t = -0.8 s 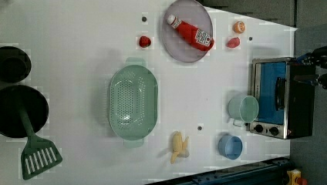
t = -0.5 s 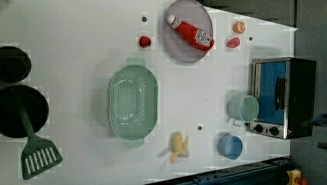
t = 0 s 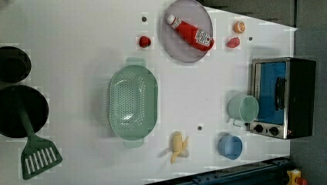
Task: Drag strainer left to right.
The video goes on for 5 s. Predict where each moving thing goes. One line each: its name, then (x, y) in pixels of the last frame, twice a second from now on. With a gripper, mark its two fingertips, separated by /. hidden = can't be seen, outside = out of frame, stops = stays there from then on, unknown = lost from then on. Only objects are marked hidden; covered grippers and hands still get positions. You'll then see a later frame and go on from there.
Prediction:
green plastic strainer: (133, 102) (133, 102) (133, 102) (134, 102) (138, 101) (143, 101) (152, 106) (172, 105) (193, 102) (209, 99) (219, 99)
black robot gripper: outside (197, 98)/(218, 120) (170, 95)/(185, 118) (143, 92)/(151, 116) (140, 90)/(144, 114) (145, 92)/(148, 116) (157, 93)/(159, 117) (174, 91)/(176, 113) (192, 89)/(194, 110) (210, 86)/(211, 107) (219, 87)/(220, 108)

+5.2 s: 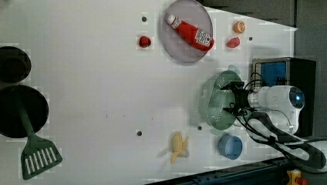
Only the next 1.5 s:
black robot gripper: (220, 89)/(223, 109) (237, 84)/(244, 106) (262, 91)/(272, 113) (293, 106)/(305, 129)

